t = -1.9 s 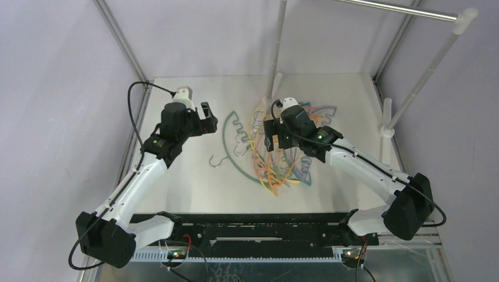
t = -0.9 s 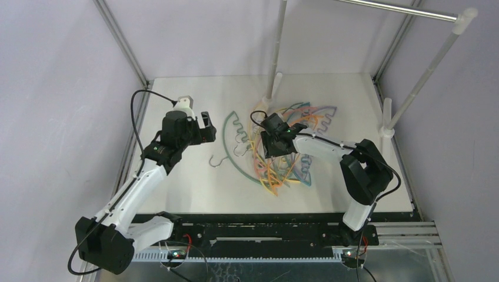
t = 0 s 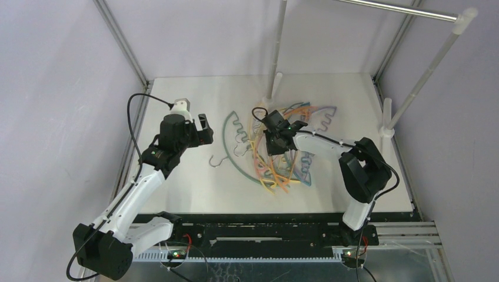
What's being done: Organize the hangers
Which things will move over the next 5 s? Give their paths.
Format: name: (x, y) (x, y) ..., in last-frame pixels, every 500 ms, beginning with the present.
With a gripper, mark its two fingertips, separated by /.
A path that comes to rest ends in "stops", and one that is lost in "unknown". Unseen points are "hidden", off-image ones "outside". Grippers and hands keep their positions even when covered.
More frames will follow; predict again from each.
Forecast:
orange hanger: (286, 146) (293, 148) (296, 157) (297, 160) (297, 160) (298, 164) (298, 143) (302, 79) (297, 36) (289, 29) (294, 32)
robot's right gripper: (272, 153)/(272, 153) (288, 123)/(288, 123) (289, 108)/(290, 108) (284, 177)/(297, 174) (288, 180)/(296, 178) (289, 180)/(290, 180) (285, 166)/(285, 166) (289, 89)/(289, 89) (286, 35)/(286, 35) (281, 26)/(281, 26) (283, 32)/(287, 37)

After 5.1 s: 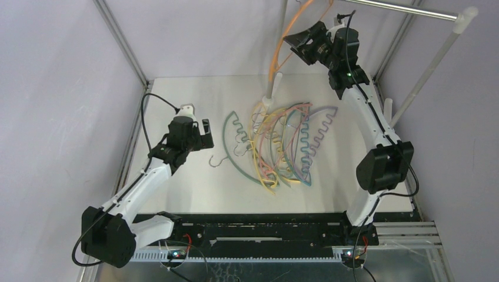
orange hanger: (296, 34) (284, 40) (296, 32) (295, 33) (294, 33) (292, 40) (294, 38) (292, 42) (294, 41) (292, 41) (290, 38)
pink hanger: (279, 138) (279, 138) (279, 138) (279, 138) (279, 138) (280, 138) (291, 138) (321, 116) (322, 64) (315, 37) (306, 33)
robot's right gripper: (287, 38)/(293, 46) (288, 73)/(305, 78) (269, 161)/(283, 156) (258, 147)/(268, 147) (257, 143)/(265, 144) (261, 143)/(263, 144) (276, 141)/(276, 141) (306, 128)/(306, 128) (308, 56)/(308, 56) (306, 35)/(306, 35) (295, 34)/(295, 34)

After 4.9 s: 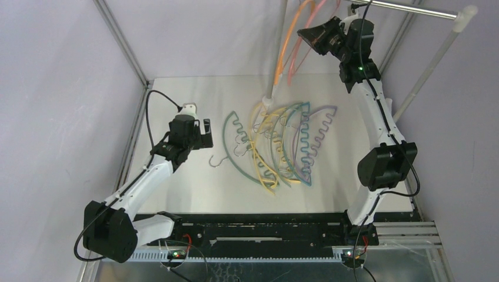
pink hanger: (308, 33) (294, 37) (300, 40) (298, 45) (299, 44) (300, 44) stops
light green hanger: (285, 145) (285, 145) (285, 145) (285, 145) (285, 145) (285, 145) (285, 145) (272, 140) (253, 145) (241, 145) (290, 86)
purple notched hanger: (313, 136) (313, 136) (313, 136) (313, 136) (313, 136) (313, 136) (313, 136) (302, 139) (289, 142) (285, 147) (285, 147)
robot's left gripper: (187, 139)/(209, 137) (187, 140)/(210, 139) (187, 140)/(210, 138) (190, 142)/(212, 140) (193, 142)/(214, 141) (191, 145)/(213, 144) (189, 148)/(211, 146) stops
robot's right gripper: (299, 32)/(299, 32) (286, 35)/(286, 35) (292, 47)/(303, 58) (307, 81)/(324, 86) (284, 159)/(298, 158) (268, 161)/(279, 159) (267, 158)/(274, 157) (270, 156)/(270, 156) (247, 155)/(247, 155) (240, 157)/(240, 157) (277, 117)/(277, 117)

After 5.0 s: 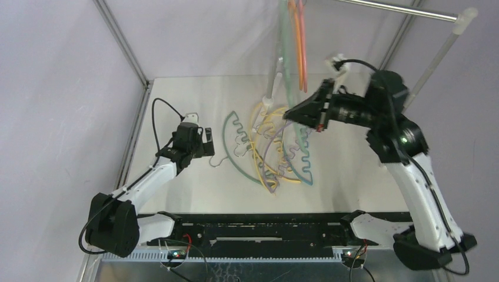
light green hanger: (293, 82) (310, 78) (324, 73) (323, 51) (323, 40) (315, 40) (306, 41) (303, 41) (302, 44) stops
robot's right gripper: (284, 113)/(284, 113) (300, 114)/(300, 114) (309, 84)/(309, 84) (309, 52)/(309, 52) (313, 45)/(313, 45) (307, 45)/(307, 45) (287, 46)/(287, 46) (296, 53)/(301, 61) (314, 64)/(324, 69) (284, 149)/(297, 144) (259, 166)/(270, 159)

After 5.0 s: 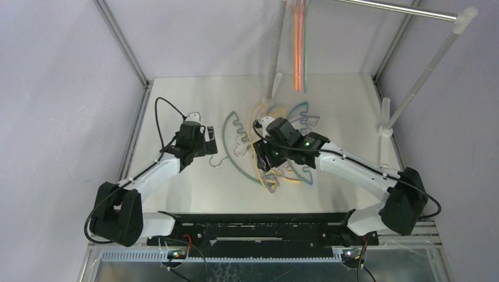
orange hanger: (296, 43) (288, 43) (286, 43) (285, 42) (290, 41) (293, 39) (290, 38) stops
purple notched hanger: (285, 147) (285, 147) (285, 147) (287, 145) (290, 141) (298, 137) (324, 112) (338, 69) (348, 44) (365, 47) (374, 49)
robot's right gripper: (259, 166)/(270, 159) (263, 157)/(272, 154) (263, 153)/(271, 152) (263, 156)/(269, 155) (266, 157)/(266, 157) (287, 154)/(287, 154) (313, 134)/(313, 134) (326, 63)/(326, 63) (334, 46)/(334, 46) (360, 48)/(360, 48) (359, 55)/(363, 64)

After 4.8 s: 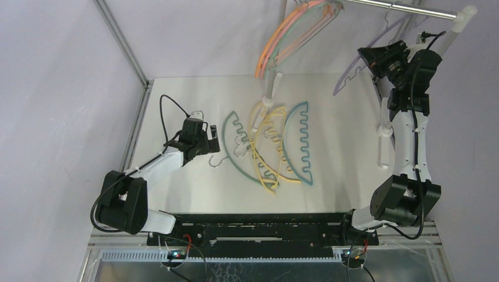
purple notched hanger: (373, 48) (375, 52) (376, 55) (376, 56) (376, 61) (374, 58) (376, 64) (378, 62) (377, 62) stops
plain yellow hanger: (267, 150) (267, 150) (267, 150) (267, 150) (267, 150) (267, 150) (267, 150) (268, 149) (274, 136) (312, 110) (320, 72)
robot's right gripper: (360, 50)/(361, 52) (361, 64)/(368, 75) (362, 59)/(376, 68) (392, 63)/(409, 76) (345, 69)/(346, 69) (265, 126)/(273, 123) (248, 160)/(255, 156) (254, 171)/(259, 169) (263, 163)/(263, 163) (292, 133)/(292, 133) (295, 90)/(295, 90)

